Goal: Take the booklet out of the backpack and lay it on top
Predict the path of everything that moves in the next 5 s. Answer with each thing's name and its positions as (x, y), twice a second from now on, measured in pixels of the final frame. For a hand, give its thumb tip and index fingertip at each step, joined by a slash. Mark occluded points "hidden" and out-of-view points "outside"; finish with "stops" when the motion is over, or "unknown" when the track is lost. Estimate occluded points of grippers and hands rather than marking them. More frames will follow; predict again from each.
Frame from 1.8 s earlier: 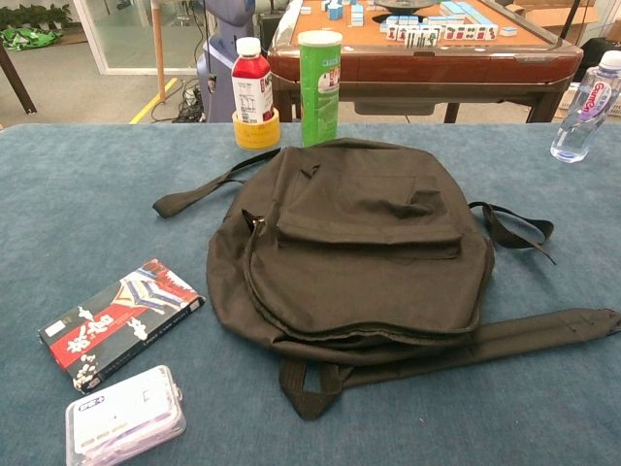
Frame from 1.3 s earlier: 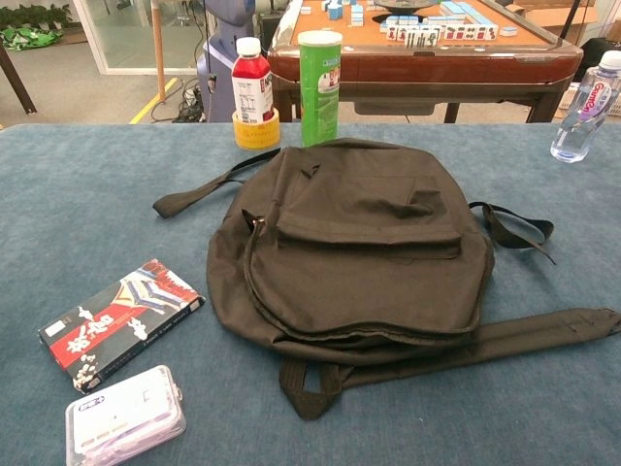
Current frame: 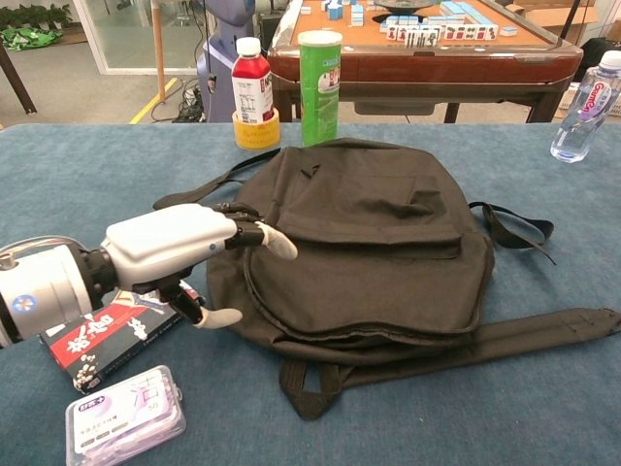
black backpack: (351, 254) (351, 254) (351, 254) (351, 254) (351, 247) (351, 237) stops
left robot hand: (241, 316)/(294, 255) (267, 314)/(311, 266) (287, 285)/(313, 264) (293, 217)/(308, 217) (283, 167)/(295, 165) (270, 143)/(282, 138) (266, 144)/(279, 138) (271, 149)/(281, 142) (268, 150)/(278, 142) (263, 152)/(274, 145) (261, 155)/(272, 147)
right robot hand: outside outside outside outside outside (554, 293)/(516, 264) (434, 290)/(405, 276) (395, 297)/(375, 271) (377, 310)/(361, 271) (369, 307)/(353, 267) (364, 303)/(346, 256)

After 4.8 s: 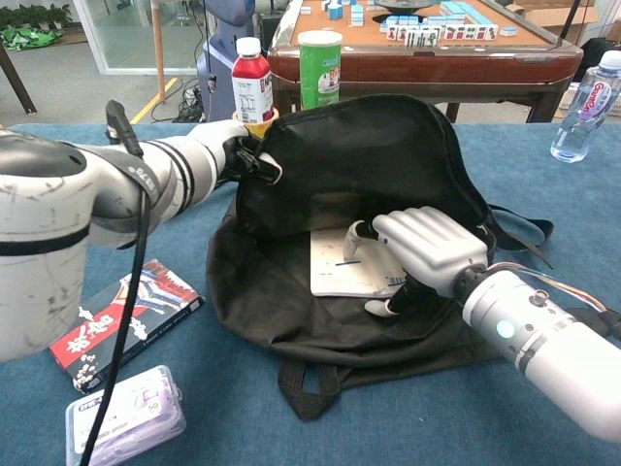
black backpack: (351, 234) (351, 234) (350, 228) (350, 222) (349, 217) (348, 217) (346, 240) (349, 249) stops
white booklet with yellow stripe: (367, 245) (366, 243) (365, 228) (367, 214) (378, 201) (410, 209) (470, 115) (505, 83) (459, 142) (404, 214) (392, 243)
left robot hand: (261, 153)/(272, 146) (262, 156)/(273, 149) (254, 155)/(266, 148) (252, 155)/(263, 147) (247, 152)/(259, 146) (242, 152)/(254, 146) (238, 166)/(249, 159) (248, 215)/(280, 193) (220, 215)/(241, 138) (149, 201)/(163, 111) (63, 185)/(74, 86)
right robot hand: (366, 306)/(347, 258) (361, 298)/(343, 252) (360, 269)/(344, 236) (363, 235)/(345, 216) (375, 192)/(361, 192) (424, 105)/(397, 123) (505, 0)/(480, 0) (536, 0)/(510, 0) (485, 19)/(460, 24) (414, 89)/(390, 40) (486, 83)/(462, 37)

